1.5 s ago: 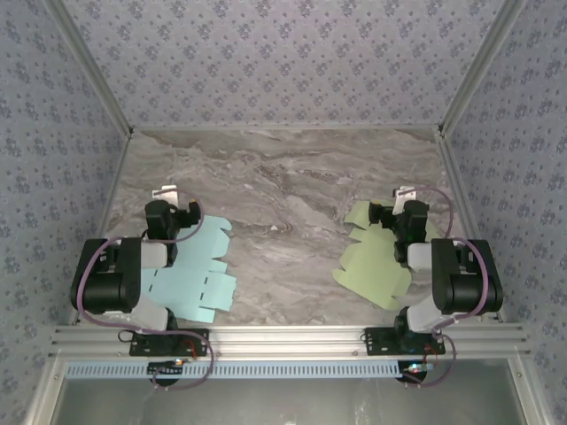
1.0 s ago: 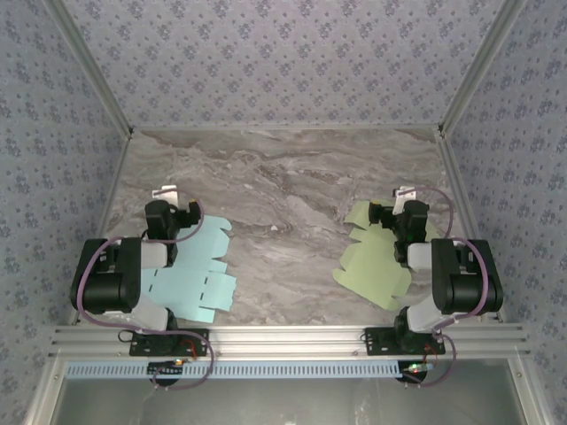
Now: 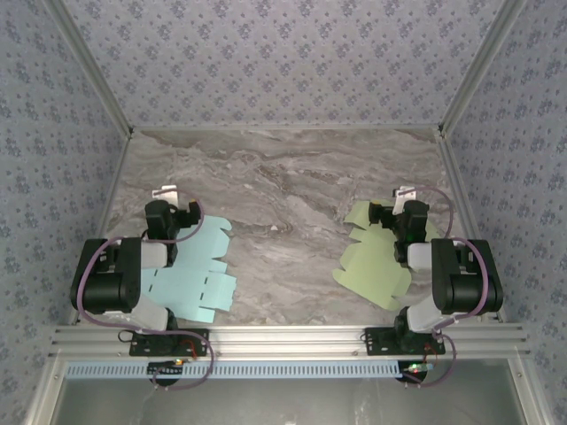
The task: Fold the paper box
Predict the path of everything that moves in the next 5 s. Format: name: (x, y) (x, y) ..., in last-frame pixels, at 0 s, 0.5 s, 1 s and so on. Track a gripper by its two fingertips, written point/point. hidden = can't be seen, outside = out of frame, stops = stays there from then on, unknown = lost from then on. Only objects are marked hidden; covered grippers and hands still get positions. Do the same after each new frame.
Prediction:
light blue paper box blank: (188, 270) (188, 270) (188, 270) (190, 270) (199, 267) (202, 265) (202, 265) (201, 264) (201, 263) (199, 265) (195, 267)
robot's left gripper: (162, 203)/(192, 201) (160, 190)/(193, 187) (149, 217)/(175, 197) (175, 264)/(197, 242) (191, 265)/(208, 240) (184, 246)/(198, 219) (185, 256)/(199, 230) stops
robot's right gripper: (376, 202)/(406, 203) (377, 193)/(409, 194) (305, 200)/(330, 191) (234, 292)/(241, 263) (237, 226)/(259, 217) (233, 218)/(253, 226) (225, 225)/(246, 234) (234, 207)/(256, 212) (226, 205)/(243, 209) (222, 215)/(231, 218) (223, 211)/(230, 215)

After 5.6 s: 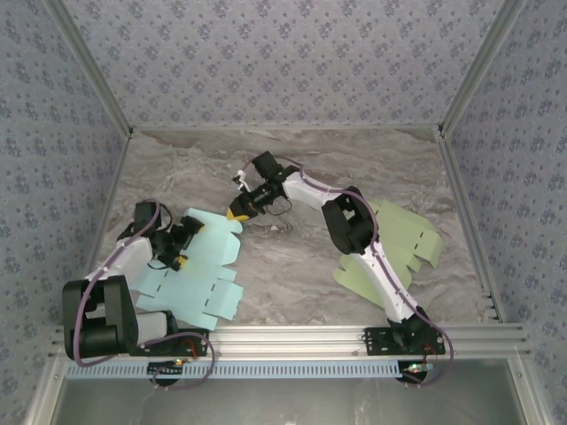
light blue paper box blank: (190, 271) (200, 259) (226, 225) (228, 226) (233, 219) (240, 205) (251, 176) (263, 165) (266, 175) (266, 191) (289, 213)
robot's left gripper: (187, 257)/(201, 231) (179, 218)/(192, 190) (188, 194)/(200, 162) (201, 189)/(213, 166) (207, 178)/(208, 176) (215, 165)/(215, 165) (220, 147)/(220, 147) (232, 148)/(232, 148) (235, 155)/(235, 155) (210, 194)/(219, 164) (207, 231)/(222, 208)
robot's right gripper: (228, 219)/(229, 219) (236, 205)/(236, 205) (248, 177)/(248, 177) (241, 185)/(242, 184) (236, 182)/(236, 182) (250, 174)/(264, 142) (315, 172)/(339, 188) (318, 166)/(322, 198) (310, 187)/(310, 197) (311, 176)/(311, 177) (312, 171)/(312, 172)

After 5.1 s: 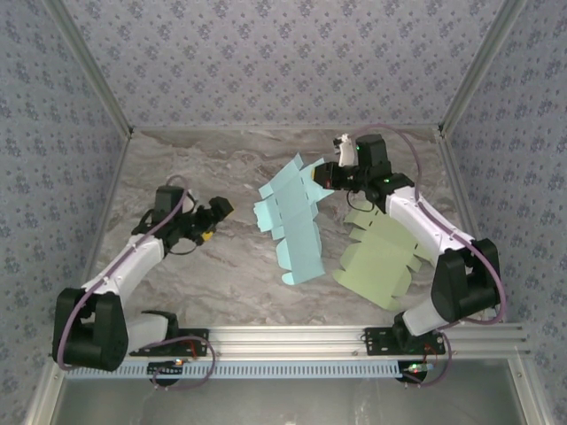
robot's left gripper: (216, 229)/(232, 210) (233, 221)/(247, 211) (246, 210)/(256, 204) (249, 202)/(257, 198) (257, 205)/(260, 203) (258, 204)/(258, 204) (242, 203)/(242, 203) (242, 207)/(242, 207) (243, 208)/(243, 208) (243, 207)/(243, 207) (248, 210)/(248, 210)
robot's right gripper: (312, 174)/(312, 174) (321, 170)/(321, 170) (326, 163)/(326, 164) (325, 164)/(325, 165) (324, 164)/(324, 165) (322, 166)/(331, 175) (319, 196)/(340, 197) (258, 230)/(279, 220) (251, 227)/(273, 216) (266, 223)/(283, 217) (270, 226)/(283, 223)

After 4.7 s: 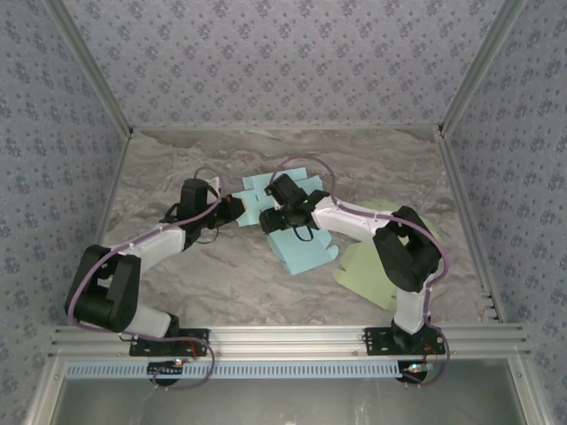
light blue paper box blank: (291, 216) (297, 224) (299, 231) (298, 233) (296, 232) (294, 231) (295, 229) (303, 224) (306, 218) (305, 214) (303, 210)
robot's left gripper: (244, 206)/(244, 206) (250, 210)/(250, 210) (254, 214)/(254, 214) (254, 215)/(254, 215) (253, 215)/(253, 215) (248, 219)/(249, 219) (248, 216)/(248, 216) (241, 214)/(255, 217) (235, 222)/(250, 225) (236, 206)/(251, 210) (243, 209)/(265, 213)
robot's right gripper: (267, 222)/(283, 217) (272, 222)/(287, 221) (278, 186)/(293, 208) (289, 181)/(294, 195) (286, 187)/(290, 197) (281, 184)/(287, 201) (278, 187)/(281, 195) (286, 191)/(286, 191) (283, 188)/(283, 188) (279, 190)/(280, 190) (278, 190)/(279, 190)

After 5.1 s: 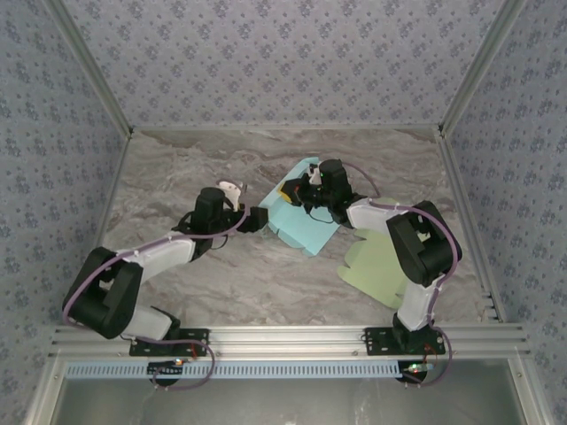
robot's left gripper: (245, 207)/(266, 211) (248, 212)/(268, 216) (253, 223)/(272, 229) (232, 230)/(256, 237) (225, 232)/(251, 238) (254, 222)/(265, 227) (260, 223)/(269, 228) (266, 219)/(275, 224) (261, 218)/(274, 224) (260, 208)/(279, 215) (265, 211)/(280, 216)

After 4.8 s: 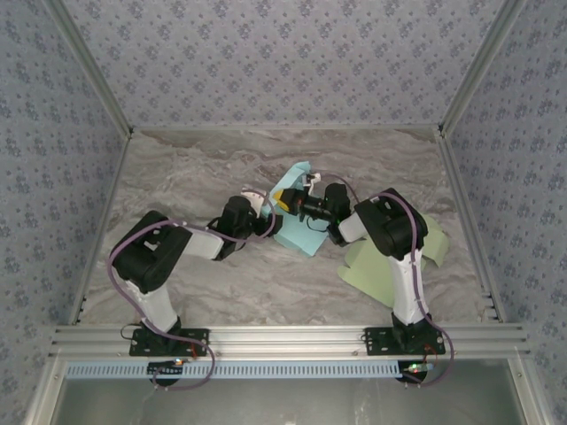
light blue paper box blank: (298, 212) (299, 212) (303, 214) (307, 216) (309, 226) (305, 227) (302, 228) (299, 230) (284, 240) (279, 241) (282, 246)
robot's left gripper: (261, 209)/(280, 216) (267, 211)/(279, 215) (271, 210)/(282, 212) (275, 214)/(285, 216) (280, 216)/(289, 223) (280, 208)/(287, 218) (277, 215)/(284, 224) (275, 214)/(283, 224) (261, 212)/(272, 220) (253, 211)/(266, 220) (257, 212)/(269, 221)
robot's right gripper: (274, 196)/(274, 196) (273, 197)/(275, 202) (293, 197)/(296, 202) (298, 214)/(309, 207) (324, 197)/(336, 170) (322, 204)/(320, 176) (305, 198)/(300, 173) (303, 211)/(299, 195) (299, 222)/(300, 209) (300, 228)/(306, 217) (307, 222)/(313, 213)

